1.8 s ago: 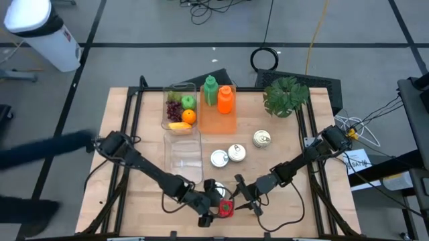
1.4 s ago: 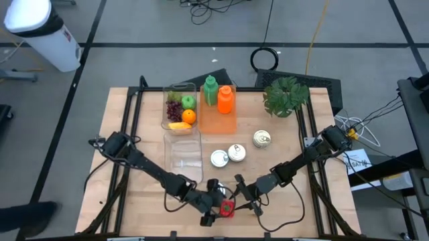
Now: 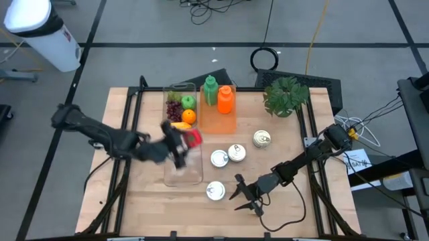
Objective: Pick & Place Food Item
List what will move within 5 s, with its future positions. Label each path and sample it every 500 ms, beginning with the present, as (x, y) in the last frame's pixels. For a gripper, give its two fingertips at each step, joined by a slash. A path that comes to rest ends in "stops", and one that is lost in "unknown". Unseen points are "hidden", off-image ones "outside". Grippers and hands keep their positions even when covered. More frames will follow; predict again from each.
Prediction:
red bell pepper: (192, 138) (172, 111) (176, 112) (180, 111) (181, 113) stops
robot's left gripper: (191, 133)/(196, 145) (167, 108)/(175, 114) (172, 110)/(180, 115) (176, 112)/(184, 118) (175, 110)/(185, 118) (174, 104)/(184, 112) (173, 113)/(178, 123) (180, 125)/(177, 143) (180, 133)/(179, 151) (179, 129)/(180, 146) (179, 129)/(180, 146)
robot's right gripper: (234, 209)/(229, 200) (234, 208)/(229, 200) (234, 208)/(229, 200) (234, 208)/(229, 200) (234, 208)/(229, 200) (234, 208)/(229, 200) (241, 205)/(236, 196) (249, 203)/(243, 193) (251, 187)/(247, 173) (255, 161)/(257, 147) (259, 158)/(261, 147)

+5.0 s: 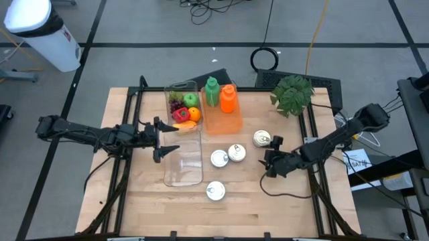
blue-labeled tin can: (261, 139) (261, 139) (255, 165) (256, 170) (256, 170) (258, 164) (260, 173) (260, 184) stops
robot's right gripper: (259, 158)/(261, 147) (259, 154)/(262, 143) (256, 183)/(254, 171) (252, 175)/(252, 161) (260, 162)/(262, 150) (261, 154)/(265, 143) (261, 172)/(265, 162) (253, 185)/(254, 175) (261, 176)/(263, 164) stops

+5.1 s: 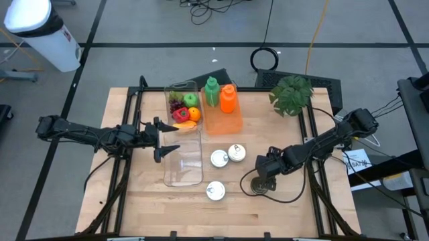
blue-labeled tin can: (259, 185) (261, 181) (261, 175) (262, 172) (265, 165) (264, 158) (262, 151) (261, 147) (261, 147) (260, 150) (254, 165)
robot's right gripper: (264, 175)/(266, 163) (267, 167)/(271, 156) (273, 162)/(277, 154) (276, 159)/(278, 155) (278, 158)/(278, 158) (277, 158)/(277, 158) (263, 160)/(263, 159) (260, 172)/(261, 163) (255, 168)/(256, 158) (261, 171)/(261, 161) (262, 179)/(261, 170)

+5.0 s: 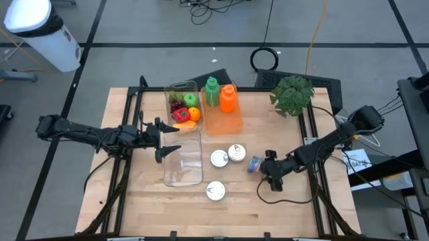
blue-labeled tin can: (254, 165) (254, 166) (251, 167) (249, 170) (248, 167) (251, 164) (251, 164) (250, 166) (248, 169) (245, 168) (240, 163)
robot's left gripper: (180, 130)/(182, 146) (180, 130)/(182, 146) (180, 129)/(182, 146) (180, 130)/(182, 146) (180, 130)/(181, 146) (180, 130)/(182, 146) (180, 130)/(181, 146) (180, 130)/(181, 146) (181, 130)/(181, 144) (193, 140)/(192, 155) (222, 155)/(219, 175)
robot's right gripper: (262, 179)/(261, 170) (264, 167)/(264, 158) (255, 167)/(254, 156) (257, 178)/(253, 166) (255, 187)/(253, 175) (257, 174)/(259, 162) (256, 173)/(258, 161) (255, 167)/(257, 156) (253, 174)/(253, 166) (247, 172)/(246, 162) (244, 168)/(244, 158)

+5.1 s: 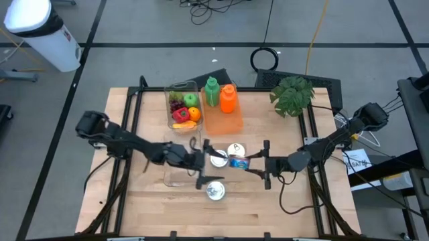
blue-labeled tin can: (239, 163) (240, 161) (240, 163) (239, 166) (237, 168) (217, 151) (186, 145) (179, 144) stops
robot's left gripper: (227, 158)/(224, 177) (233, 150)/(234, 170) (232, 148)/(234, 167) (233, 149)/(234, 169) (235, 157)/(234, 173) (222, 152)/(224, 162) (179, 143)/(182, 151) (175, 139)/(178, 146) (176, 142)/(183, 157) (198, 141)/(203, 158) (208, 139)/(211, 159)
robot's right gripper: (244, 168)/(244, 159) (244, 168)/(245, 158) (245, 169)/(245, 160) (245, 175)/(244, 165) (243, 177)/(242, 167) (244, 179)/(242, 160) (245, 177)/(244, 157) (245, 176)/(244, 156) (245, 176)/(244, 157) (242, 172)/(243, 155) (243, 180)/(242, 164)

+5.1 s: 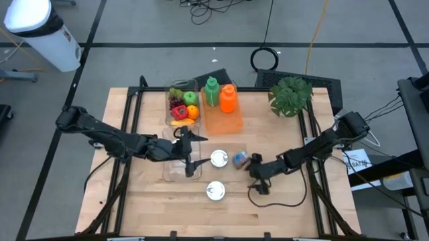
blue-labeled tin can: (240, 159) (239, 168) (237, 161) (236, 155) (234, 150) (234, 148) (233, 148) (232, 150) (232, 160) (232, 169) (231, 168)
robot's left gripper: (208, 139)/(212, 158) (209, 136)/(213, 155) (211, 141)/(214, 159) (214, 140)/(219, 157) (214, 140)/(219, 157) (214, 140)/(219, 157) (215, 140)/(219, 157) (215, 140)/(219, 157) (215, 142)/(220, 159) (225, 154)/(225, 173) (228, 159)/(225, 178)
robot's right gripper: (247, 185)/(245, 170) (250, 184)/(248, 168) (244, 171)/(244, 154) (243, 160)/(248, 144) (240, 160)/(246, 146) (232, 156)/(240, 144) (232, 156)/(240, 144) (234, 153)/(238, 147) (235, 165)/(236, 157) (238, 176)/(238, 167) (237, 175)/(237, 166)

